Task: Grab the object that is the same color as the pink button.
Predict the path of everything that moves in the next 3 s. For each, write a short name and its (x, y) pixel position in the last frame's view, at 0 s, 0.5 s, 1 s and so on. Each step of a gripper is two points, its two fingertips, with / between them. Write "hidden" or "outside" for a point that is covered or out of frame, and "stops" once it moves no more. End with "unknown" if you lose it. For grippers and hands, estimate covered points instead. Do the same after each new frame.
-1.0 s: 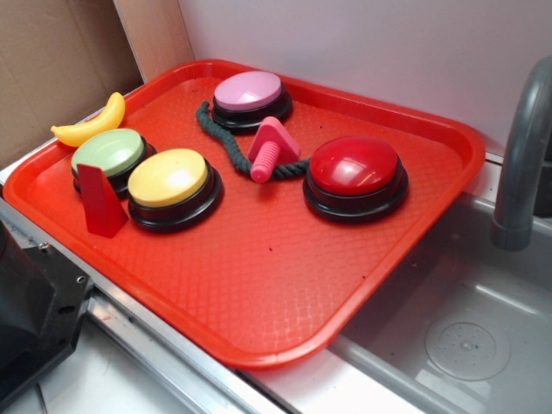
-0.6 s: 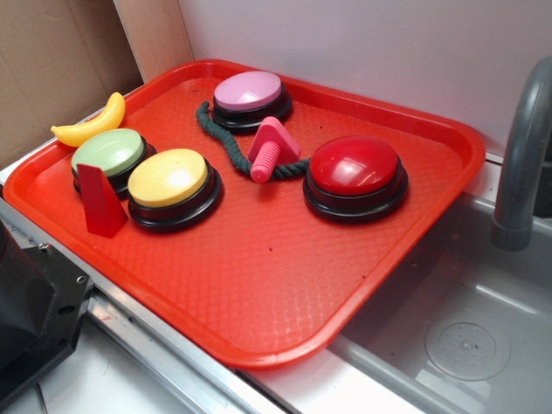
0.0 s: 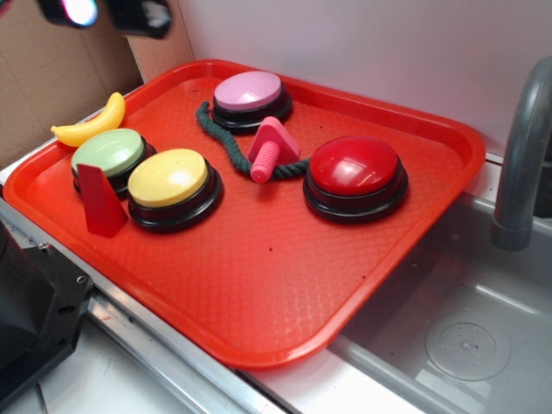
pink toy screw with triangular head: (272, 148) (270, 147) (264, 143) (263, 140) (256, 131) (240, 109) (194, 69)
robot's right gripper: (96, 38)/(157, 44) (200, 114)/(261, 120) (229, 147)/(288, 155) (243, 153)/(291, 159) (244, 154)/(291, 160) (224, 135)/(272, 144) (186, 77)/(235, 84)

